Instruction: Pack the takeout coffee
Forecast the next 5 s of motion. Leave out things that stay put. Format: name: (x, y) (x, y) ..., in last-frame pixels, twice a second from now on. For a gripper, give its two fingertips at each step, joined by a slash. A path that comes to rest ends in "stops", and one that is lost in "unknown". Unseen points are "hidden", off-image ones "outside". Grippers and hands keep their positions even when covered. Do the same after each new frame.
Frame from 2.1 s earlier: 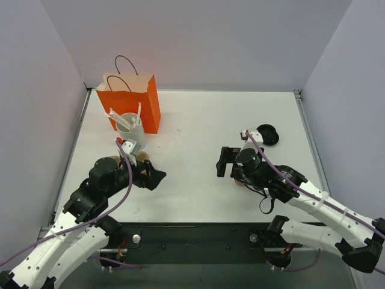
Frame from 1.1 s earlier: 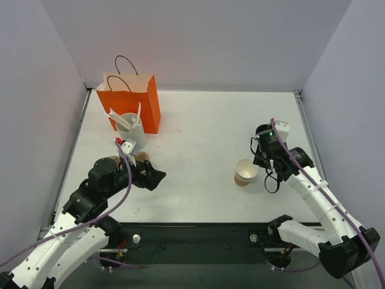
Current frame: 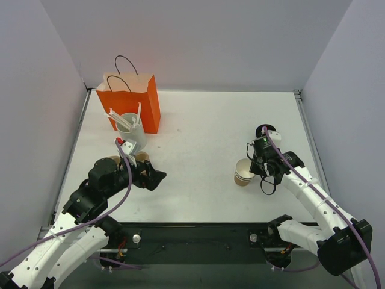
single brown paper cup: (245, 171) (246, 170) (252, 166) (237, 166) (215, 168) (207, 171) (206, 173) stops
stack of brown paper cups: (244, 173) (246, 172) (251, 170) stops
robot's left gripper: (149, 165)/(166, 173) (149, 165)/(166, 173) (149, 166)/(166, 173) (150, 166)/(167, 174) (145, 166)/(164, 172) (137, 167)/(158, 170) (136, 167)/(157, 170) (138, 167)/(157, 170) (139, 167)/(159, 171) stops
robot's right gripper: (254, 169)/(258, 170) (257, 169)/(257, 169) (267, 165)/(267, 165) (269, 152)/(269, 152) (230, 161)/(230, 161) (217, 169)/(217, 169) (215, 171)/(217, 171) (243, 144)/(247, 145) (275, 130)/(281, 133) (270, 132)/(277, 135) (274, 136)/(277, 138)

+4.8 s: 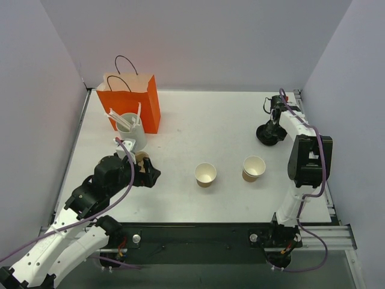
black plastic cup lid: (266, 134) (266, 134) (267, 125) (231, 138) (196, 148) (190, 148) (184, 149) (184, 149) (185, 149) (186, 149) (190, 155)
robot's left gripper: (141, 168)/(160, 172) (141, 168)/(160, 172) (142, 167)/(161, 172) (147, 167)/(163, 171) (170, 155)/(178, 161) (177, 152)/(184, 162) (179, 149)/(185, 160) (182, 154)/(183, 155) (182, 153)/(183, 155) (185, 154)/(186, 155) (182, 153)/(182, 153)
robot's right gripper: (272, 136)/(277, 139) (274, 136)/(275, 137) (276, 129)/(277, 130) (240, 137)/(241, 137) (199, 154)/(200, 155) (190, 151)/(191, 152) (186, 155)/(186, 156) (184, 156)/(184, 158) (185, 157)/(185, 158) (185, 157)/(185, 158) (189, 157)/(193, 166)

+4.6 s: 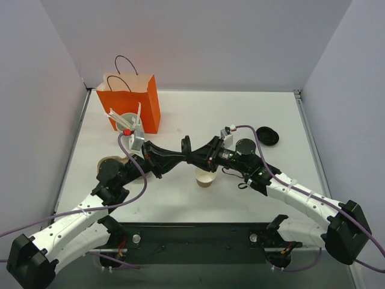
black plastic cup lid: (186, 149) (191, 157) (195, 165) (200, 170) (203, 172) (205, 173) stops
robot's left gripper: (185, 154)/(185, 154) (182, 151)/(182, 151) (193, 162)/(193, 162) (205, 169)/(205, 169) (210, 170)/(210, 170) (211, 174)/(211, 174) (209, 172)/(220, 178) (190, 163)/(201, 166) (190, 166)/(200, 169) (195, 165)/(204, 168) (195, 168)/(203, 170)
robot's right gripper: (185, 157)/(186, 159) (197, 160)/(205, 169) (238, 169)/(255, 173) (248, 175)/(266, 179) (249, 175)/(267, 179) (249, 175)/(267, 179) (249, 175)/(267, 179) (230, 173)/(246, 174) (215, 170)/(229, 170) (212, 170)/(222, 170) (210, 171)/(216, 171)

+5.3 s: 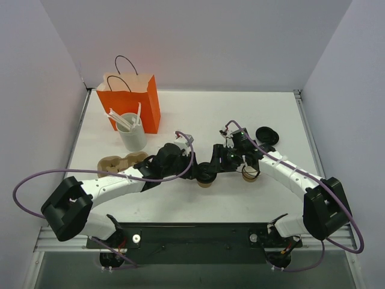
robot's right gripper: (208, 172)/(214, 171) (209, 166)/(218, 167) (216, 168)/(220, 168) (215, 168)/(217, 168) (215, 168)/(217, 168) (217, 169)/(220, 170) (219, 170)/(223, 171) (219, 174)/(223, 175) (219, 174)/(221, 175) (220, 175)/(222, 175) (224, 166)/(226, 167)

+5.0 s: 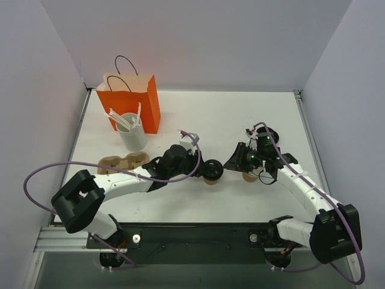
robot's left gripper: (200, 166)/(208, 168) (202, 165)/(209, 168) (204, 165)/(212, 167) (206, 163)/(214, 165) (207, 163)/(214, 165) (207, 163)/(215, 165) (208, 164)/(215, 166) (207, 165)/(214, 166) (201, 168)/(209, 169) (198, 171)/(208, 174) (195, 171)/(205, 174)
robot's right gripper: (224, 167)/(226, 167) (224, 167)/(226, 168) (226, 167)/(227, 167) (229, 164)/(230, 165) (229, 162)/(230, 163) (228, 162)/(229, 162) (228, 161)/(229, 162) (228, 162)/(229, 162) (225, 164)/(227, 165) (225, 157)/(229, 158) (220, 162)/(228, 163)

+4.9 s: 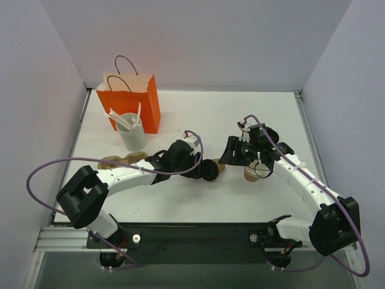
single brown paper cup: (214, 169) (212, 169) (212, 167) (209, 165) (202, 169) (195, 173) (189, 176) (191, 176) stops
black plastic cup lid: (209, 170) (209, 175) (208, 174) (203, 171) (197, 173) (191, 175) (186, 177) (189, 175) (192, 173) stops
robot's left gripper: (195, 171)/(205, 173) (191, 164)/(202, 167) (160, 164)/(172, 164) (159, 165)/(171, 164) (157, 168)/(168, 168) (156, 167)/(168, 168) (157, 168)/(169, 169) (159, 170)/(170, 171) (173, 169)/(180, 170) stops
robot's right gripper: (220, 162)/(227, 163) (214, 168)/(224, 166) (205, 176)/(215, 170) (211, 174)/(215, 172) (209, 173)/(213, 171) (195, 184)/(199, 184) (192, 180)/(196, 183) (197, 174)/(204, 179) (195, 165)/(195, 165) (190, 170)/(190, 170) (188, 172)/(188, 172)

